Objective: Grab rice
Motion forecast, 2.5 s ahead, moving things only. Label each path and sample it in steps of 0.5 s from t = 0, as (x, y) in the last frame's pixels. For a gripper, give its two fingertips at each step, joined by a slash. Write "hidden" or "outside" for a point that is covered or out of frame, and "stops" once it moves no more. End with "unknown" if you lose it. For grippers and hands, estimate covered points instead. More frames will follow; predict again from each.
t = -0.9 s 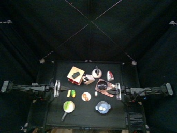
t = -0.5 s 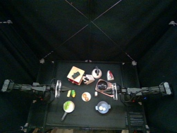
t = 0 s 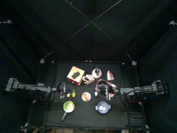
left gripper: (73, 91)/(73, 92) (72, 92)/(72, 93) (71, 93)/(71, 94) stops
right gripper: (99, 93)/(99, 92) (99, 94)/(99, 93) (97, 96)/(98, 92) (95, 97)/(96, 91) stops

